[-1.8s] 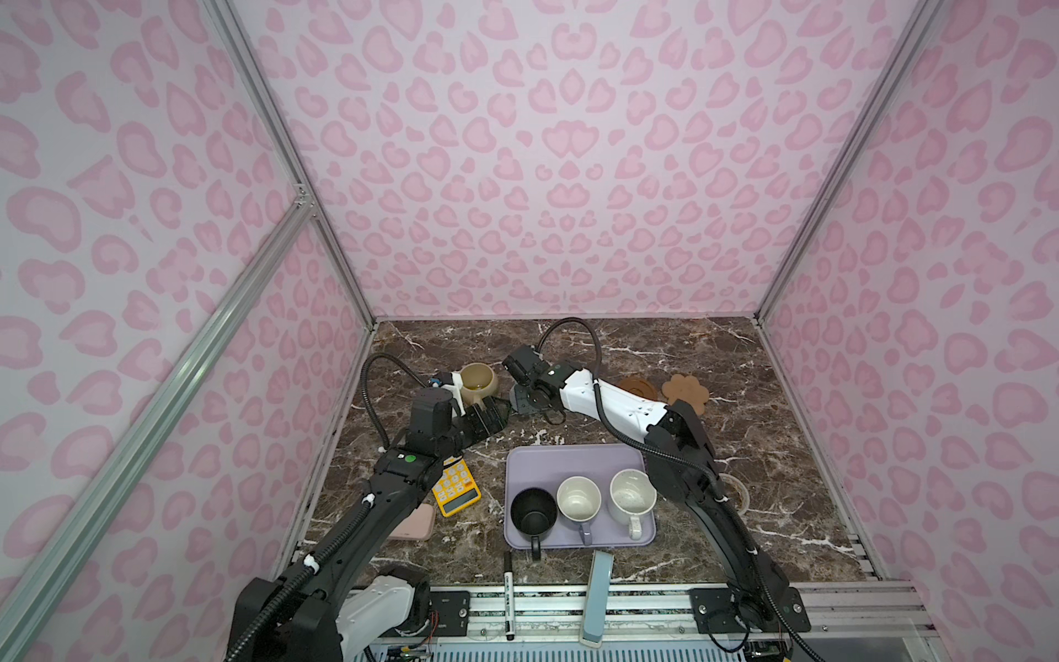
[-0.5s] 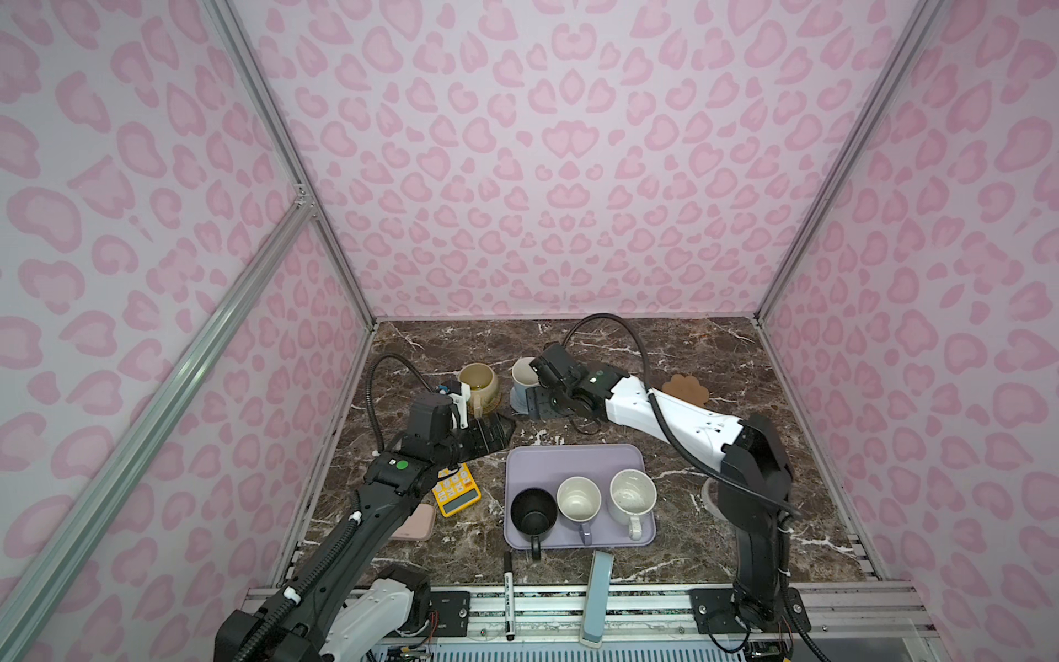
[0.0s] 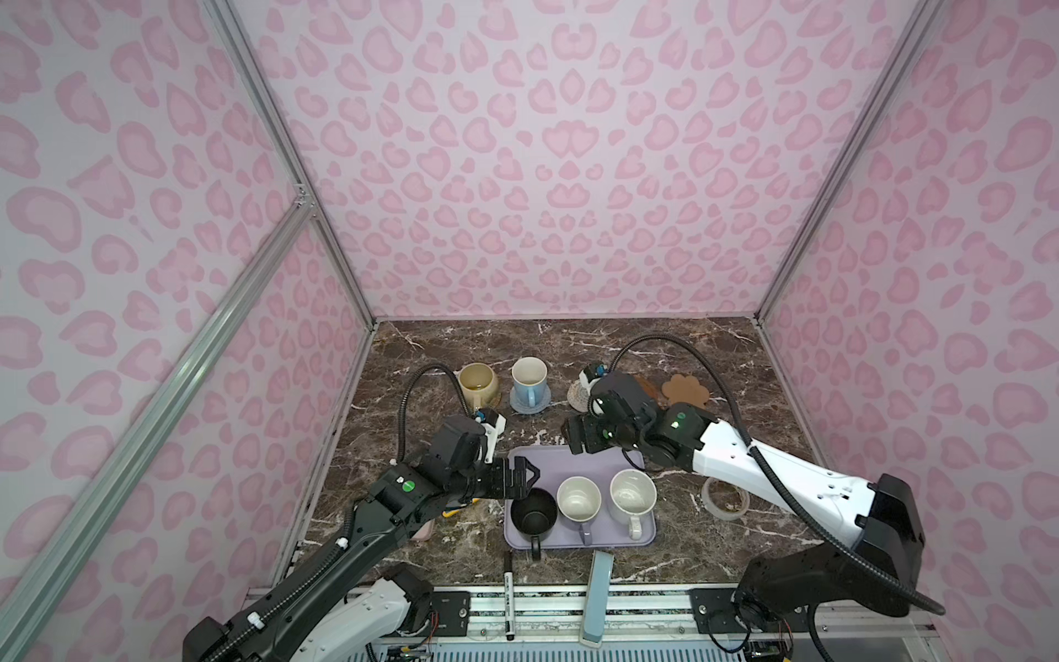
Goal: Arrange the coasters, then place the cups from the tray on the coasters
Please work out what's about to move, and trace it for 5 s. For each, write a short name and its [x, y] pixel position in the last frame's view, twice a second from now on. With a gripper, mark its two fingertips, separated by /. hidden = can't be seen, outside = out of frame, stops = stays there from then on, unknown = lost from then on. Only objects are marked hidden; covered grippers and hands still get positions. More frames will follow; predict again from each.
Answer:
black mug: [533, 515] [533, 515] [533, 515] [533, 515] [533, 509] [533, 503] [533, 493] [537, 466] [541, 438] [554, 404] [577, 369]
robot's left gripper: [503, 471]/[539, 473] [503, 510]/[542, 517] [512, 534]/[553, 546] [519, 533]/[546, 541] [521, 529]/[536, 532] [522, 525]/[534, 528] [527, 525]/[532, 526] [525, 515]/[530, 517] [520, 483]/[526, 484] [549, 438]/[555, 439] [575, 401]/[580, 401]
robot's right gripper: [563, 429]/[601, 418] [570, 457]/[607, 442] [576, 455]/[614, 440] [580, 456]/[617, 443] [578, 457]/[616, 444] [578, 461]/[615, 448] [577, 462]/[614, 450] [561, 473]/[594, 457] [561, 449]/[593, 436] [599, 406]/[632, 403] [620, 395]/[652, 398]

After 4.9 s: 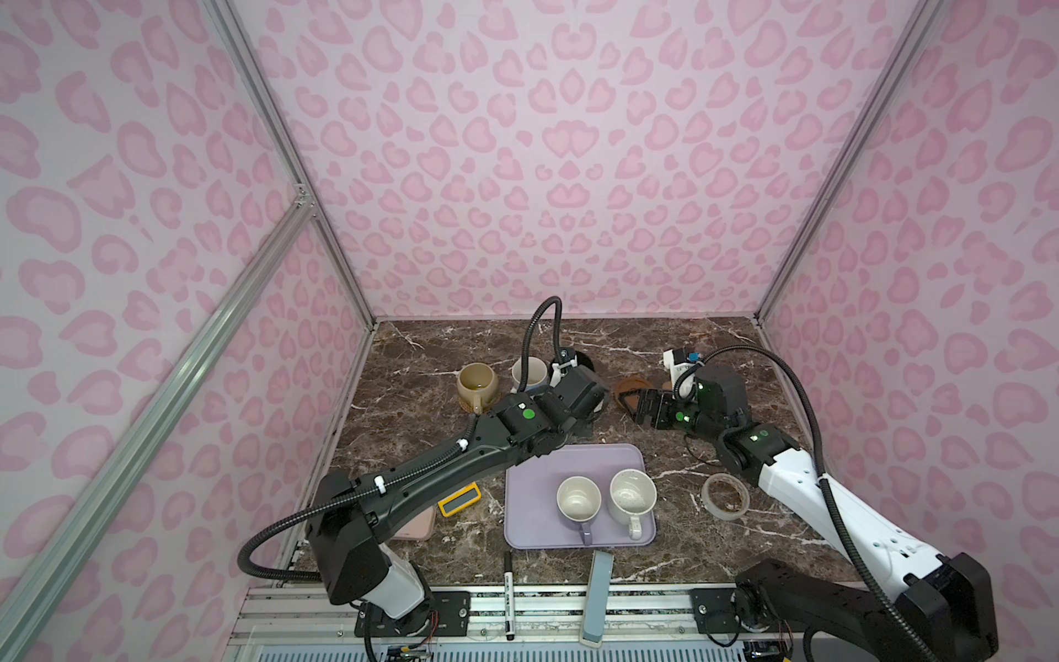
robot's left gripper: [571, 404]/[576, 405] [585, 389]/[591, 388] [594, 395]/[599, 394] [593, 398]/[598, 398] [591, 397]/[596, 397] [589, 398]/[593, 398] [587, 399]/[592, 398] [594, 391]/[599, 391] [590, 396]/[595, 395] [571, 391]/[602, 385] [535, 432]/[575, 426]
robot's right gripper: [620, 396]/[652, 399] [623, 390]/[653, 396] [628, 392]/[656, 399] [629, 391]/[657, 399] [628, 393]/[656, 400] [628, 394]/[655, 402] [627, 395]/[655, 402] [627, 396]/[655, 403] [627, 395]/[655, 403] [626, 401]/[657, 406] [604, 480]/[639, 463]

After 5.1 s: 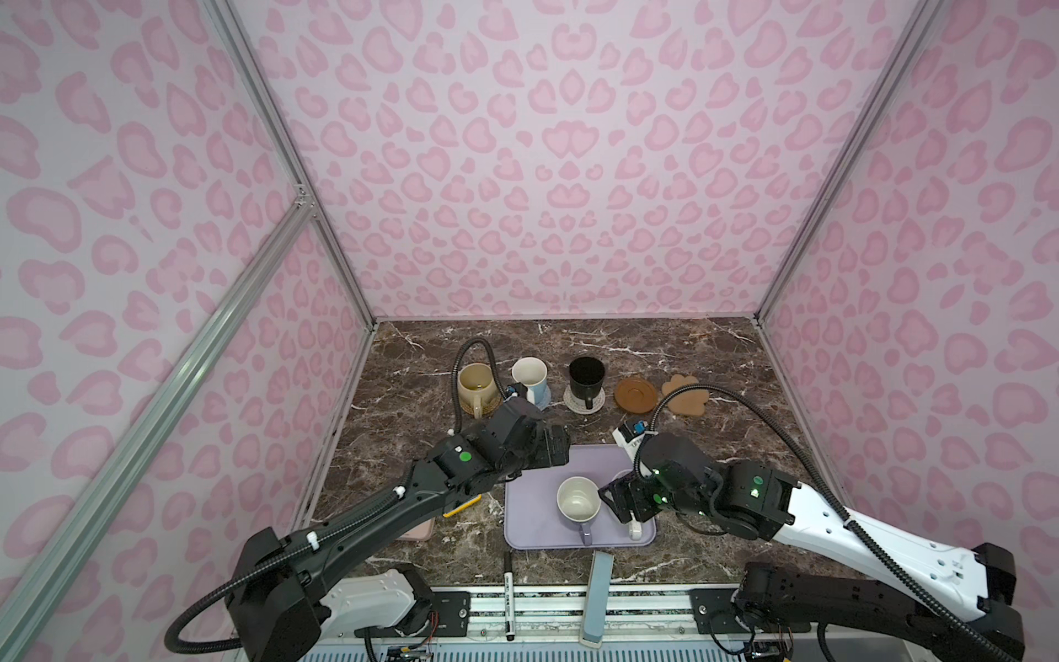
purple mug with white interior: [579, 503] [579, 503] hidden hidden hidden [551, 470] [558, 448] [589, 419] [632, 393] [652, 380] [646, 380]
robot's left gripper: [531, 443]/[570, 438] [519, 484]/[554, 480] [517, 498]/[551, 490] [504, 492]/[537, 480] [496, 490]/[529, 477] [497, 485]/[529, 472] [511, 463]/[542, 452] [529, 434]/[562, 425] [567, 405]/[602, 397] [591, 382]/[626, 372] [592, 376]/[626, 364]
robot's right gripper: [599, 494]/[633, 475] [579, 539]/[607, 519] [577, 530]/[595, 521] [565, 515]/[577, 508] [562, 510]/[565, 508] [562, 503]/[567, 500] [563, 484]/[569, 481] [589, 449]/[595, 447] [639, 427]/[646, 427] [651, 407]/[657, 408] [644, 403]/[649, 403]

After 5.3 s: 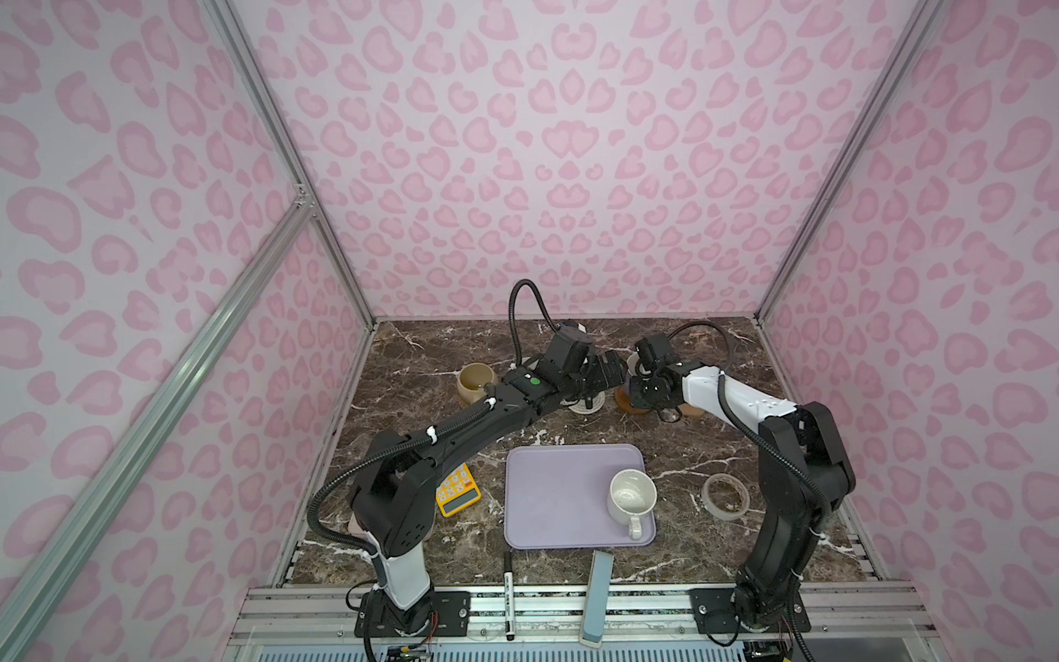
white mug: [632, 498] [632, 498] [632, 498] [632, 498] [632, 498] [632, 498] [632, 497] [632, 495] [631, 491] [630, 483] [629, 476]
robot's left gripper: [592, 377]/[626, 364] [592, 378]/[626, 366] [589, 382]/[623, 369] [585, 382]/[618, 370] [577, 411]/[611, 405] [567, 460]/[601, 458] [567, 477]/[602, 472] [566, 471]/[601, 463] [570, 478]/[605, 470] stops
robot's right gripper: [639, 398]/[645, 399] [638, 402]/[644, 403] [638, 406]/[643, 406] [622, 396]/[659, 398] [630, 421]/[673, 417] [634, 504]/[676, 489] [627, 530]/[659, 518] [632, 525]/[649, 520] [634, 524]/[645, 521] [636, 519]/[644, 517] [633, 511]/[641, 508]

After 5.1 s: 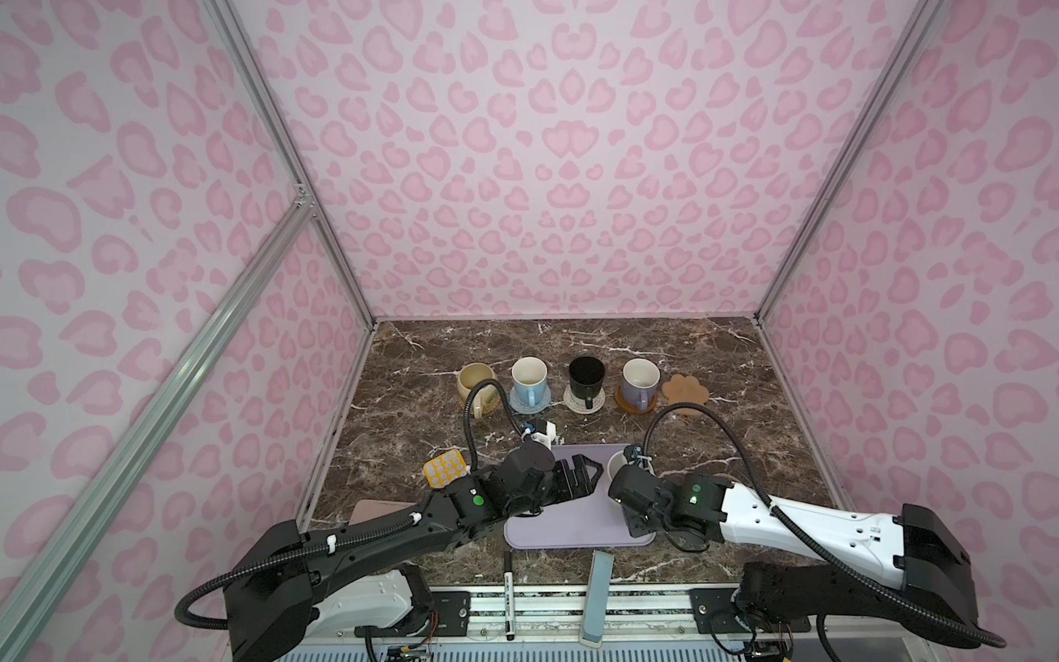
white mug: [629, 475] [637, 462] [647, 436] [670, 415] [692, 390] stops
robot's left gripper: [570, 477]/[602, 468] [574, 462]/[606, 454] [589, 442]/[624, 437] [612, 425]/[650, 421] [632, 401]/[670, 396] [631, 396]/[669, 391] [630, 398]/[668, 393] [625, 400]/[663, 394] [601, 394]/[639, 388] [450, 409]/[494, 399] [384, 427]/[425, 410]
robot's right gripper: [633, 507]/[641, 505] [641, 493]/[649, 491] [647, 465]/[655, 464] [675, 441]/[683, 441] [690, 412]/[697, 413] [690, 398]/[697, 399] [689, 400]/[696, 401] [689, 400]/[696, 401] [691, 387]/[722, 391] [701, 418]/[746, 425] [708, 415]/[750, 421]

